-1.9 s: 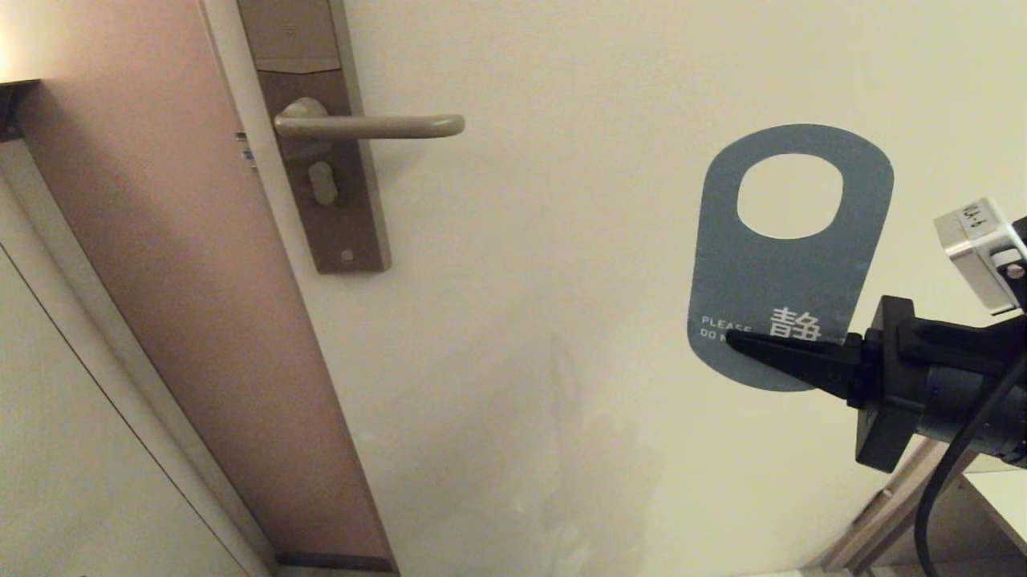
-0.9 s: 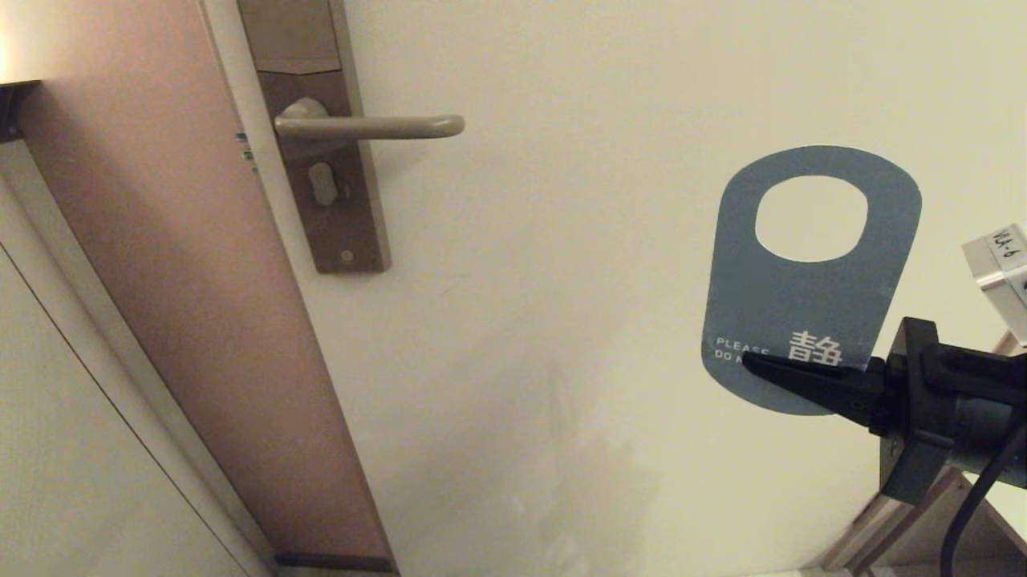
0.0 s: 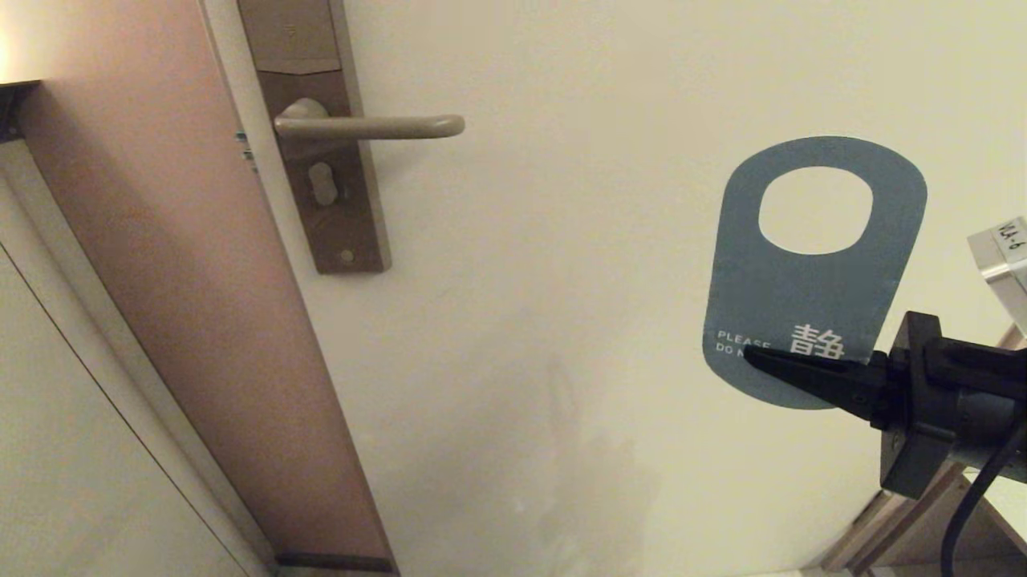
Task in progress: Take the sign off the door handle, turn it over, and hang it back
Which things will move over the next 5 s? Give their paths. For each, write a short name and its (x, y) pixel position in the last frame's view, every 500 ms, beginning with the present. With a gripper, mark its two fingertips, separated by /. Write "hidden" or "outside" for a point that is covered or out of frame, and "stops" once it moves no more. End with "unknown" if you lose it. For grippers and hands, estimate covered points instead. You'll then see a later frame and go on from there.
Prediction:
two-sided door hanger sign: (814, 271) (824, 268) (856, 255) (884, 238) (911, 219) (903, 203) (827, 202) (717, 175) (634, 164) (566, 162) (534, 172)
robot's right gripper: (749, 345)/(750, 343) (755, 344)/(756, 342) (774, 341)/(775, 338) (819, 308)/(821, 306) (832, 295)/(833, 293) (817, 294)/(817, 292) (743, 311)/(743, 309) (651, 270)/(653, 268) (589, 252)/(592, 251) (541, 239)/(544, 238) (527, 244)/(530, 243)

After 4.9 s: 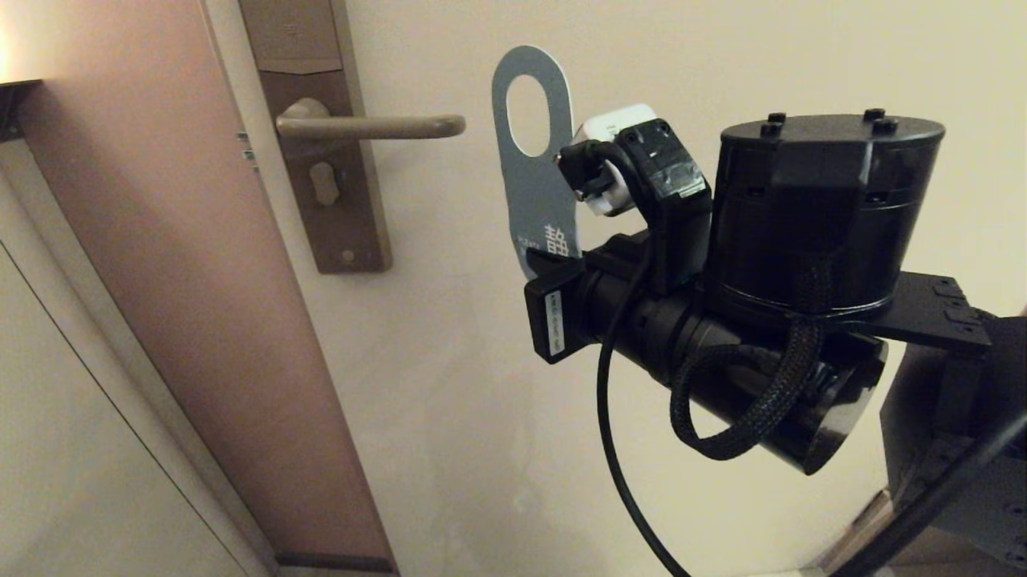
two-sided door hanger sign: (538, 170) (526, 178) (513, 173) (504, 169) (486, 165) (466, 166) (430, 171) (402, 183) (403, 197) (410, 203) (408, 204)
robot's right gripper: (528, 246)/(531, 245) (521, 244)/(524, 243) (514, 237)/(518, 236) (505, 232)/(508, 231) (484, 228)/(487, 227) (467, 234)/(470, 233) (435, 234)/(438, 233) (410, 246)/(414, 245) (374, 256)/(432, 238) (357, 240)/(457, 211) (374, 216)/(497, 184)

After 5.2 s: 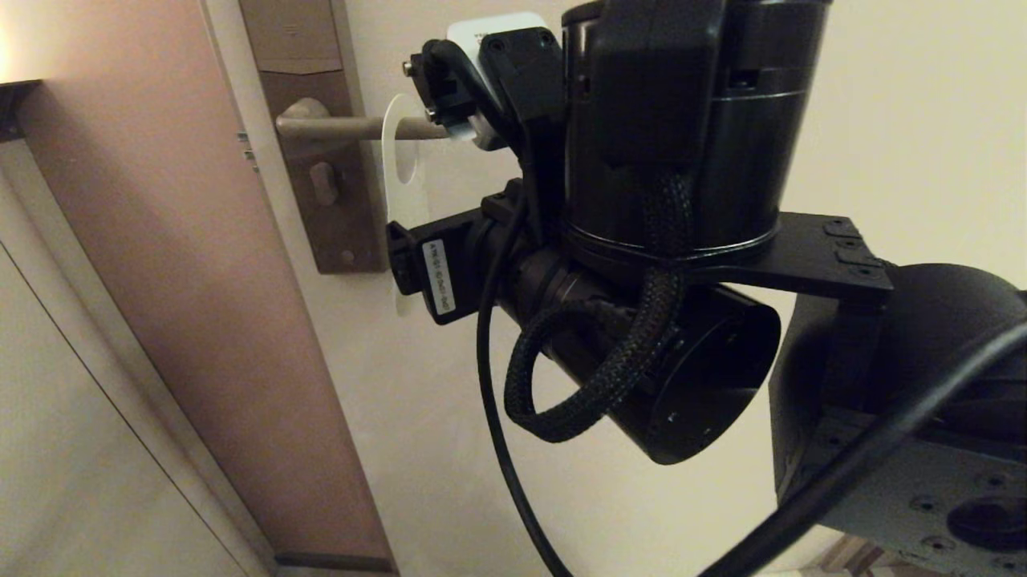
two-sided door hanger sign: (406, 204) (413, 204) (412, 204) (414, 204) hidden (406, 202) (406, 202) (391, 202) (376, 202) (358, 200) (338, 198)
robot's right gripper: (384, 217)/(513, 183) (376, 214)/(513, 181) (406, 227)/(444, 216) (403, 214)/(406, 213) (370, 185)/(373, 184) (371, 200)/(373, 200) (401, 199)/(403, 199) (399, 215)/(401, 214) (377, 207)/(380, 206) (345, 215)/(348, 214) (331, 212)/(333, 212)

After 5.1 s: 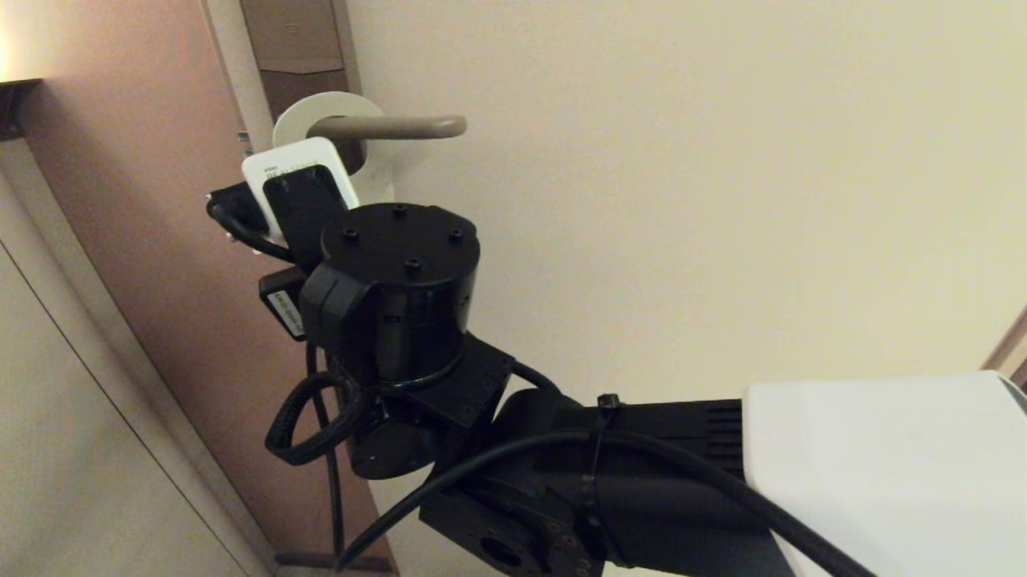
two-sided door hanger sign: (335, 197) (313, 197) stops
robot's right gripper: (329, 214)/(332, 213) (321, 238)/(323, 237) (312, 212)/(315, 212) (284, 201)/(286, 200) (288, 227)/(290, 226) (328, 236)/(330, 235) (342, 195)/(344, 194) (360, 231)/(363, 230) (480, 260)/(482, 259) (716, 254)/(717, 253) (938, 251)/(940, 251)

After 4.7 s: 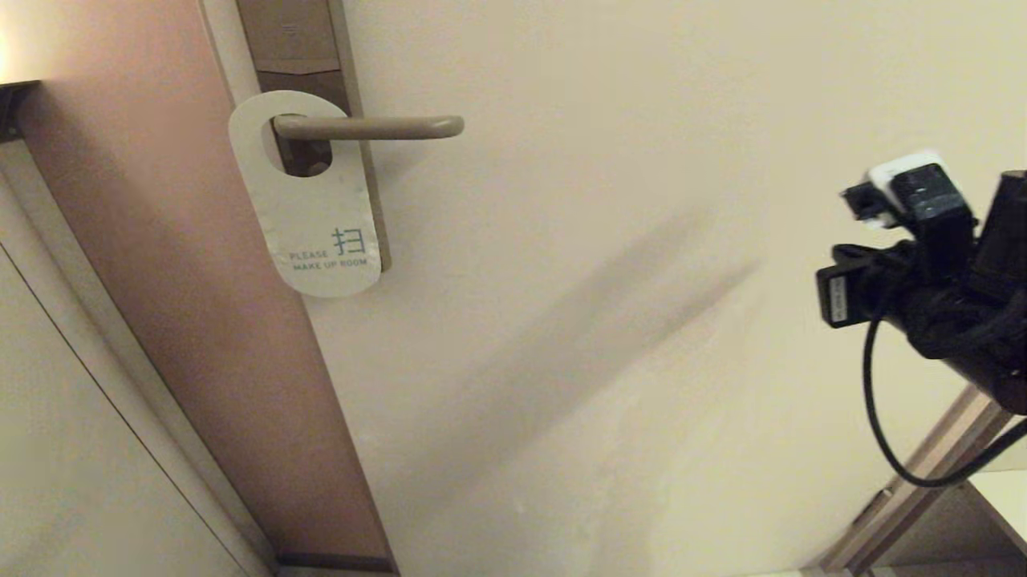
robot's right gripper: (835, 243)/(837, 243) (999, 292)/(1002, 291) outside outside outside outside stops

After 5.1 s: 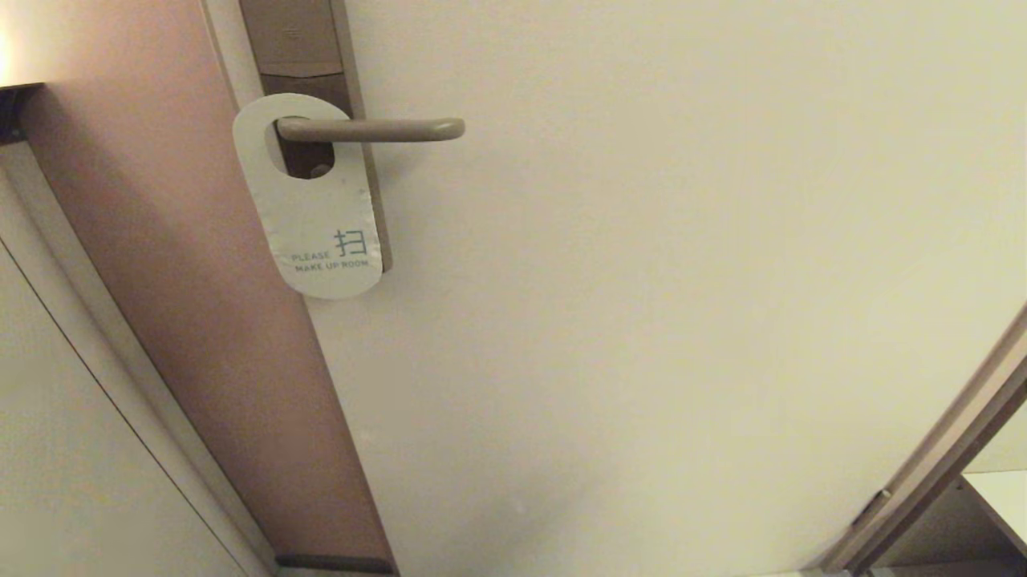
robot's left gripper: outside (22, 269)/(23, 269) (160, 278)/(161, 278) (179, 245)/(179, 246) (173, 268)/(172, 269) (190, 252)/(189, 253) (203, 256)/(196, 263) (211, 233)/(188, 259) (238, 220)/(208, 252) (274, 220)/(239, 255) (287, 221)/(251, 257)

